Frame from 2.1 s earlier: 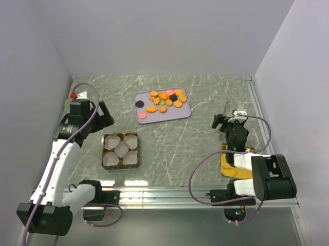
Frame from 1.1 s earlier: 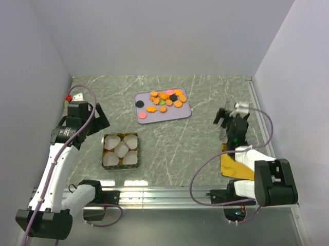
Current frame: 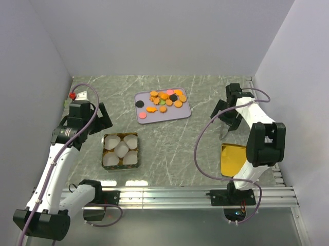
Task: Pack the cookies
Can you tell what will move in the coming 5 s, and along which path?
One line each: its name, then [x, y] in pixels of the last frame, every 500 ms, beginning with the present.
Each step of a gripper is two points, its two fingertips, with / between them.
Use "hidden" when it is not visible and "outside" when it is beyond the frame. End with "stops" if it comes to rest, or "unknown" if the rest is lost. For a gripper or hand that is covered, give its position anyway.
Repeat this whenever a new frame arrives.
metal tongs: [228, 122] [228, 122] [228, 122] [228, 124] [228, 124] [226, 125] [221, 120] [205, 110] [195, 110] [183, 106] [182, 106]
robot's right gripper: [214, 123]/[228, 130] [222, 122]/[235, 131] [222, 120]/[234, 128] [223, 123]/[232, 129] [221, 124]/[231, 129] [221, 125]/[231, 130] [216, 124]/[224, 126] [202, 116]/[211, 118] [192, 116]/[201, 118] [181, 110]/[190, 110] [180, 113]/[189, 113]

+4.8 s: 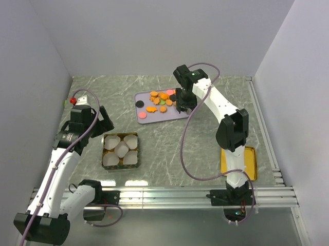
metal tongs: [182, 106] [181, 106] [181, 107] [178, 107] [154, 116] [129, 130] [121, 140] [122, 142] [122, 141] [128, 130] [155, 108]
round orange cookie: [178, 104] hidden hidden [173, 103] [145, 111] [115, 126] [107, 137] [109, 141] [111, 143] stops
robot's left gripper: [94, 130]/[112, 123] [94, 130]/[112, 123] [94, 129]/[111, 122] [94, 129]/[111, 122] [92, 129]/[109, 121] [89, 129]/[107, 121] [81, 131]/[98, 121] [75, 134]/[91, 121] [74, 134]/[91, 121] [73, 135]/[89, 122] [76, 134]/[91, 122]
robot's right gripper: [180, 113]/[189, 113] [179, 113]/[188, 112] [180, 113]/[187, 113] [179, 113]/[185, 112] [154, 122]/[161, 121] [128, 135]/[134, 134] [122, 145]/[128, 144] [121, 147]/[129, 146] [121, 146]/[131, 145] [124, 139]/[134, 138] [156, 107]/[165, 108]

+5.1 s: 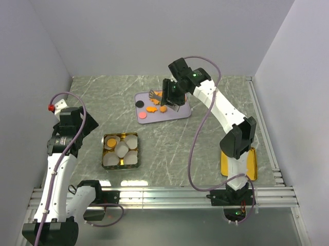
metal tongs: [164, 101] [169, 105] [167, 111] [168, 113] [166, 113] [155, 116] [142, 127] [140, 135] [140, 138] [142, 136] [147, 124]
orange scalloped cookie: [163, 109] [163, 109] [163, 109] hidden hidden hidden [134, 120] [133, 130] [133, 136] [133, 143] [133, 143]
robot's right gripper: [161, 105]/[171, 107] [167, 109]/[177, 109] [165, 117]/[174, 116] [167, 119]/[174, 118] [167, 118]/[173, 118] [164, 113]/[170, 113] [141, 132]/[147, 131] [140, 140]/[146, 139] [140, 143]/[148, 141] [142, 142]/[151, 139] [146, 128]/[155, 126]

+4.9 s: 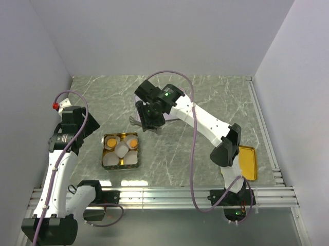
metal tongs: [145, 126] [158, 114] [172, 106] [172, 106] [172, 106] [173, 106] [177, 105] [161, 113] [142, 133] [132, 148] [133, 151]
small orange cookie: hidden hidden hidden hidden hidden hidden [172, 97] [154, 104] [132, 124] [120, 141] [121, 147]
robot's right gripper: [144, 130]/[154, 128] [157, 119]/[166, 118] [169, 112]/[179, 111] [170, 114]/[179, 113] [171, 114]/[178, 113] [171, 114]/[177, 113] [176, 111]/[182, 111] [168, 114]/[175, 114] [143, 137]/[149, 136] [133, 153]/[138, 150] [134, 156]/[141, 153]

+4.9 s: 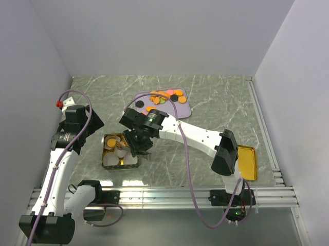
metal tongs: [133, 151] [133, 150] [135, 136] [151, 120] [166, 108] [168, 102] [169, 101] [168, 102] [170, 105] [173, 104] [176, 105]
small orange cookie: [121, 146] [122, 153] stops
orange fish-shaped cookie: [164, 96] [164, 96] [164, 96] hidden hidden hidden hidden hidden hidden hidden [172, 97]
robot's right gripper: [134, 156]/[141, 153] [133, 155]/[142, 152] [132, 143]/[141, 140] [153, 121]/[162, 119] [164, 115]/[173, 114] [166, 107]/[175, 106] [167, 105]/[176, 105] [165, 106]/[174, 106] [169, 112]/[174, 112] [172, 109]/[177, 109] [175, 107]/[179, 108]

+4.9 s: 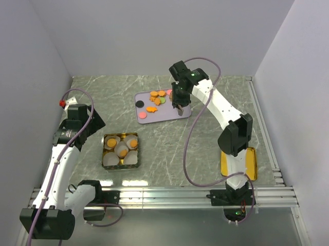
metal tongs: [176, 104] [174, 112] [161, 126] [143, 146] [130, 161] [126, 163] [125, 161] [130, 145] [143, 123] [156, 113] [159, 106]
orange fish-shaped cookie: [173, 96] [170, 104] [153, 117] [130, 138] [116, 155] [113, 159] [115, 159] stops
robot's right gripper: [175, 107]/[179, 108] [176, 117]/[180, 117] [162, 127]/[167, 127] [142, 153]/[146, 152] [131, 168]/[135, 165] [127, 168]/[130, 165] [127, 166]/[134, 161] [123, 156]/[130, 151] [144, 124]/[151, 122] [158, 118]/[166, 116] [158, 111]/[166, 109]

